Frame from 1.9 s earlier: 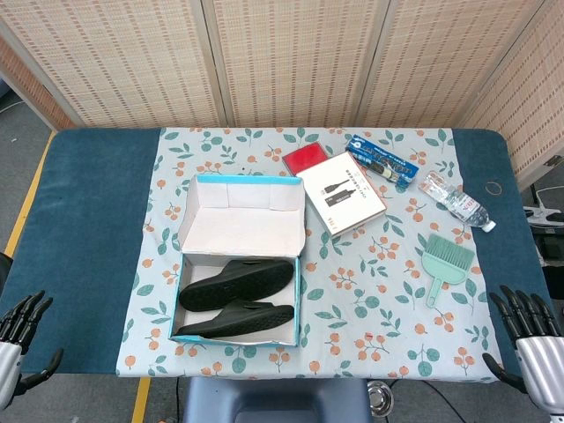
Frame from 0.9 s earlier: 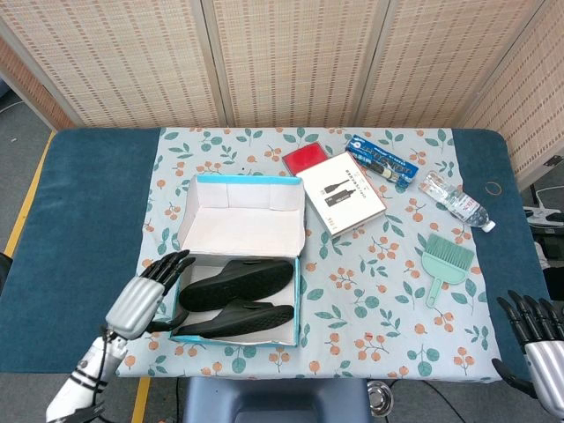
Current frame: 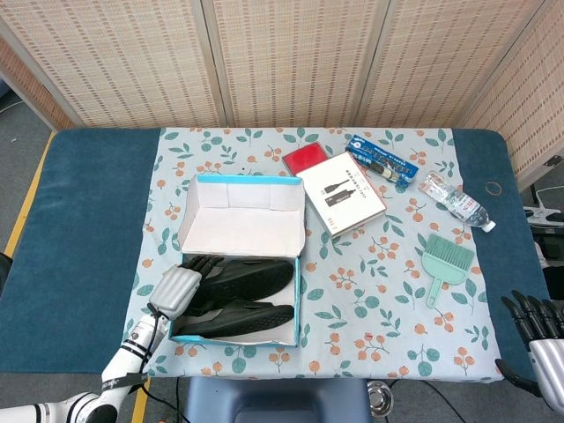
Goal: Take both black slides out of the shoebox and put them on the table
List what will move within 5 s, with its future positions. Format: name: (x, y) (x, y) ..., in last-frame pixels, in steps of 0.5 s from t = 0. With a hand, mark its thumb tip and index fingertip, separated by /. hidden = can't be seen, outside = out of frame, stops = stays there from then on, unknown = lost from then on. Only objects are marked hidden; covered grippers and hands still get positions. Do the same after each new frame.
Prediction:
black slide sandal: (238, 284) (236, 284) (236, 278) (230, 265) (173, 248) (75, 234) (76, 248) (112, 267) (125, 277) stops
left robot hand: (211, 304)/(224, 257) (208, 305)/(221, 264) (210, 300)/(211, 272) (202, 288)/(204, 268) (145, 282)/(145, 261) (57, 271)/(50, 250) (65, 284)/(51, 267) (97, 308)/(89, 249) (152, 326)/(141, 273) (210, 334)/(216, 279) (235, 331)/(247, 279)
right robot hand: (497, 360)/(502, 297) (497, 360)/(503, 297) (497, 360)/(503, 298) (495, 365)/(501, 301) (492, 369)/(496, 304) (486, 375)/(486, 310) (483, 379)/(481, 315) (485, 377)/(485, 313) (482, 379)/(480, 315) (484, 378)/(483, 314) (489, 378)/(490, 313)

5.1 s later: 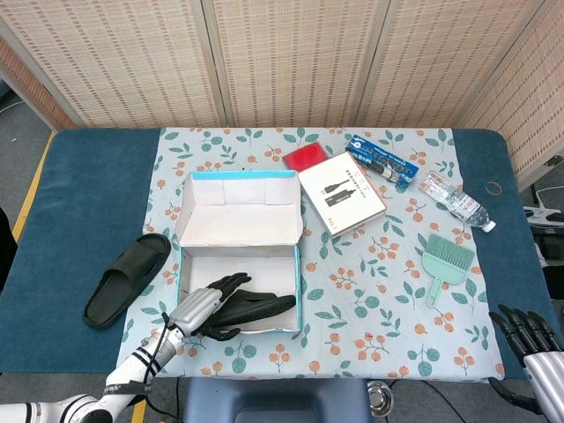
black slide sandal: (241, 311) (236, 318) (240, 311) (236, 297) (231, 299) (236, 299) (236, 294) (228, 285) (156, 282) (73, 295) (60, 307)
blue and white shoebox: (240, 252) (236, 262) (238, 262) (237, 260) (234, 262) (238, 264) (237, 257) stops
left robot hand: (239, 330)/(251, 278) (227, 323)/(244, 298) (234, 321)/(247, 290) (226, 311)/(242, 278) (220, 315)/(234, 280) (225, 315)/(238, 280) (227, 311)/(239, 277) (217, 306)/(227, 268) (141, 309)/(149, 265) (68, 318)/(67, 281) (64, 332)/(58, 286)
right robot hand: (490, 378)/(491, 313) (491, 378)/(491, 312) (490, 378)/(490, 312) (487, 379)/(486, 313) (444, 379)/(429, 320) (379, 373)/(347, 326) (340, 369)/(304, 327) (335, 360)/(300, 318) (386, 365)/(361, 314) (421, 386)/(400, 328) (430, 395)/(409, 335)

